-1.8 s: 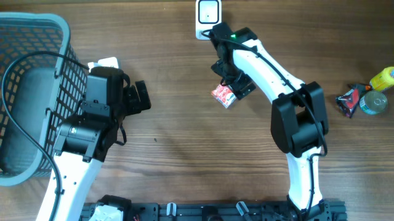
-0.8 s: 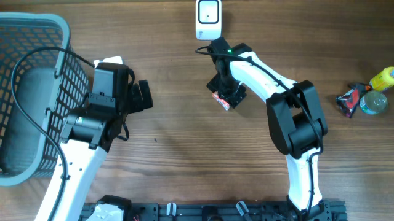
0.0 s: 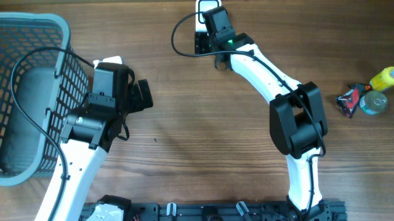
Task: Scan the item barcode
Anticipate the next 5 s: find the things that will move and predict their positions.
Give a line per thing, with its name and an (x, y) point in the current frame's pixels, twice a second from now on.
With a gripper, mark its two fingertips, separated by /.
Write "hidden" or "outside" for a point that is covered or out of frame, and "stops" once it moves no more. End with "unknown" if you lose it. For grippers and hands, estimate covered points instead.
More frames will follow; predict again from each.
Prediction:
small red and white packet: hidden hidden hidden hidden hidden (274, 58) (318, 70) (343, 77) stops
robot's left gripper: (109, 94)/(144, 88) (106, 87)/(140, 80) (105, 88)/(140, 80) (106, 89)/(141, 82) (106, 89)/(141, 82) (108, 93)/(141, 85) (134, 94)/(166, 90) (139, 66)/(175, 67) (11, 11)/outside outside/(55, 70) (8, 137)/(77, 128)
robot's right gripper: (198, 38)/(218, 37) (193, 6)/outside (194, 11)/(211, 5) (196, 7)/(213, 3) (197, 9)/(214, 5) (234, 19)/(258, 16) (340, 44)/(358, 50) (345, 62)/(372, 77) outside (352, 52)/outside outside

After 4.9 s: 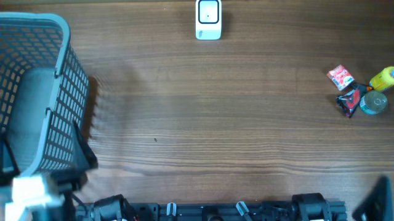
robot's left gripper: (4, 128)/(71, 118) (10, 179)/(85, 169) outside/(62, 179) (49, 123)/(111, 125) (94, 103)/(136, 114) (115, 107)/(149, 122) (125, 113)/(156, 129) (102, 118)/(134, 118) (97, 119)/(129, 116) stops
robot's right gripper: (390, 173)/outside (379, 185)/outside (342, 164)/outside (296, 117)/(341, 104) (280, 114)/(312, 107) stops

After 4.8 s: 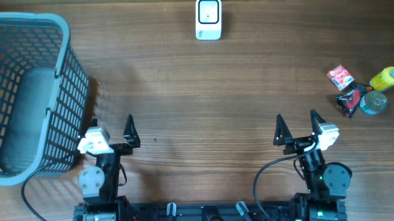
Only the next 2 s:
robot's right gripper: (280, 115)/(310, 110) (293, 110)/(321, 113) stops

